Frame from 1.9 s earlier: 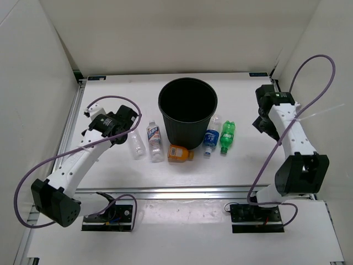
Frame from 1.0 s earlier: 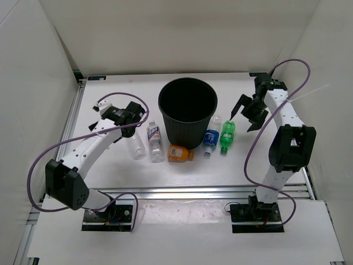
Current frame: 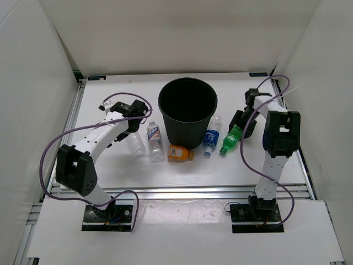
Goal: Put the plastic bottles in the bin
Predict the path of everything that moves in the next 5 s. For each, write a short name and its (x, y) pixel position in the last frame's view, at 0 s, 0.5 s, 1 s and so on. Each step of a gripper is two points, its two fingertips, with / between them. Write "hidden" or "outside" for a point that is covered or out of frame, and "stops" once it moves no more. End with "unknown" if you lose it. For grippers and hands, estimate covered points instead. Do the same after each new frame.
green plastic bottle: (232, 139) (246, 100) hidden hidden hidden hidden hidden hidden hidden hidden hidden
clear unlabelled bottle: (136, 141) (134, 141) (134, 141) (134, 141) (134, 141) (134, 141) (131, 93) (190, 75) (186, 102) (183, 114) (183, 114)
bottle with blue label: (211, 136) (211, 136) (211, 136) (211, 136) (211, 136) (211, 136) (211, 136) (211, 136) (211, 136) (212, 137) (220, 140)
robot's left gripper: (104, 144)/(119, 134) (104, 143)/(120, 134) (104, 140)/(120, 131) (105, 144)/(121, 137) (123, 136)/(140, 129) (126, 147)/(138, 143) (122, 103)/(133, 95) (178, 81)/(195, 79) (145, 89)/(165, 83) (124, 115)/(143, 108) (114, 124)/(133, 114)
robot's right gripper: (230, 134)/(240, 140) (247, 89)/(259, 97) (199, 70)/(217, 77) (211, 74)/(230, 79) (214, 82)/(233, 87) (215, 83)/(234, 88) (213, 90)/(233, 95) (223, 88)/(241, 96) (227, 103)/(242, 115) (211, 121)/(226, 130) (214, 130)/(223, 135)

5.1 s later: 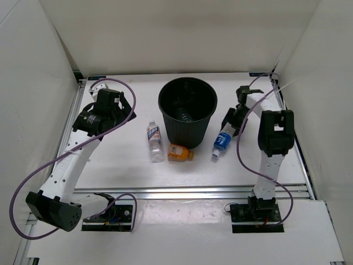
bottle with blue label: (223, 141) (240, 83) (191, 95) (179, 118) (178, 119) (178, 119) (178, 119) (177, 118) stops
clear bottle with white, blue and orange label: (155, 141) (155, 141) (155, 141) (155, 141) (155, 141) (143, 114) (163, 56) (189, 104) (178, 105) stops
robot's left gripper: (114, 124)/(131, 115) (120, 142)/(136, 131) (129, 133)/(144, 123) (145, 135)/(161, 129) (150, 146)/(162, 142) (138, 125)/(151, 121) (160, 69)/(176, 67) (140, 87)/(162, 84) (115, 113)/(136, 105) (113, 118)/(134, 108) (111, 123)/(132, 113)
robot's right gripper: (222, 131)/(231, 137) (244, 63)/(254, 71) (195, 71)/(214, 74) (214, 69)/(235, 72) (220, 81)/(242, 83) (223, 83)/(245, 86) (219, 84)/(240, 88) (240, 99)/(256, 112) (223, 146)/(221, 166) (198, 143)/(199, 162) (192, 142)/(194, 159)

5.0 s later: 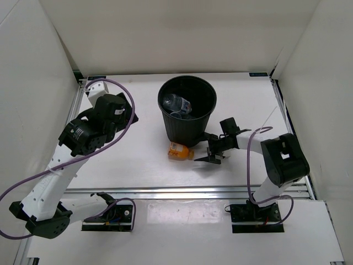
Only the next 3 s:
orange bottle: (180, 151) (180, 152) (179, 156) (184, 159) (193, 137) (195, 95) (192, 109)
robot's left gripper: (111, 122)/(132, 113) (111, 125)/(131, 115) (105, 131)/(125, 120) (101, 135)/(121, 123) (98, 134)/(118, 122) (101, 133)/(121, 121) (101, 142)/(120, 130)
robot's right gripper: (192, 142)/(194, 160) (189, 149)/(192, 162) (189, 156)/(191, 163) (193, 159)/(196, 167) (207, 134)/(211, 144) (206, 82)/(211, 93) (226, 72)/(236, 91)

